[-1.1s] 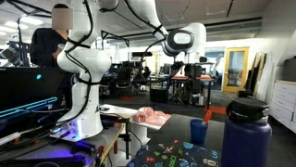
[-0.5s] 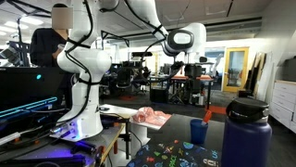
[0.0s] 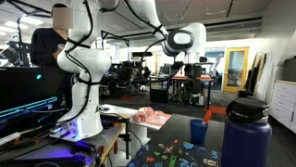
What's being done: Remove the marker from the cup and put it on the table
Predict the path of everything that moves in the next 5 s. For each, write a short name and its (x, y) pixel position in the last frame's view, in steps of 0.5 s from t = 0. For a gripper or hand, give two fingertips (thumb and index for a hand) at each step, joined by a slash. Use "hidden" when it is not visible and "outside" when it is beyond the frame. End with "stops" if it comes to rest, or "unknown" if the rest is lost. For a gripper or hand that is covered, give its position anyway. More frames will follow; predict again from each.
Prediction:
human hand: (61, 48)/(63, 51) (61, 48)/(63, 51) (61, 48)/(64, 52) (62, 49)/(65, 53) (61, 51)/(64, 55) (59, 54)/(62, 58) (58, 57)/(61, 61) (58, 57)/(61, 61) (58, 57)/(61, 61) (58, 55)/(61, 59) (58, 50)/(61, 54)
gripper: (194, 103)/(189, 99) (194, 103)/(189, 99) (194, 103)/(189, 100) (198, 104)/(192, 100) (201, 104)/(195, 100) (206, 105)/(199, 101) (209, 112)/(202, 107) (211, 117)/(203, 112) (211, 119)/(206, 115) (211, 118)/(209, 117) (212, 118)/(210, 117)

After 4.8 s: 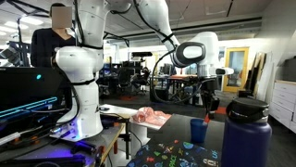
marker with orange cap: (204, 122) (204, 120) (201, 112) (203, 106) (197, 102) (184, 106) (178, 114) (178, 120) (181, 124) stops
human hand: (58, 53)/(61, 57) (59, 46)/(63, 49) (59, 42)/(64, 45) (62, 39)/(67, 43) outside outside outside outside outside outside outside
gripper: (212, 119)/(210, 117) (211, 116)/(209, 114) (209, 105)/(207, 104) (212, 96)/(210, 96) (206, 94)/(203, 93) (192, 100)/(190, 99) (187, 111)/(186, 109) (188, 116)/(186, 114) (191, 117)/(186, 112) (197, 114)/(189, 107) (207, 107)/(198, 102)

